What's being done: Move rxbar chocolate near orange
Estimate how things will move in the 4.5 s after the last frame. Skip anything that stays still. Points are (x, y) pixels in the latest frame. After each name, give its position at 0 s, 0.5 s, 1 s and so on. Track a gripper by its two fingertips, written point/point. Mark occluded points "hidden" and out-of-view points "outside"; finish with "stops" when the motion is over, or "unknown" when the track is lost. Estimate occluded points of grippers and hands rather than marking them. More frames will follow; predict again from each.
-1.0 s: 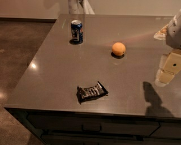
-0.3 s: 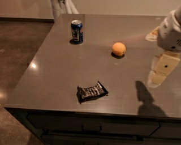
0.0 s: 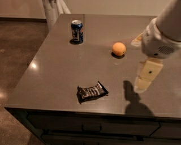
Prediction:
dark chocolate RXBAR: (92, 92) (92, 92) (92, 92) (93, 91) (93, 90) (95, 86) (100, 76) (109, 67) (119, 61) (121, 61)
robot gripper: (138, 91)/(132, 44) (120, 100)/(113, 55) (105, 106)/(99, 65) (102, 101)/(98, 71) (99, 96)/(96, 78) (98, 89)/(97, 80) (103, 80)/(102, 71) (111, 71)/(111, 63) (121, 65)/(121, 57) (122, 65)/(122, 57)

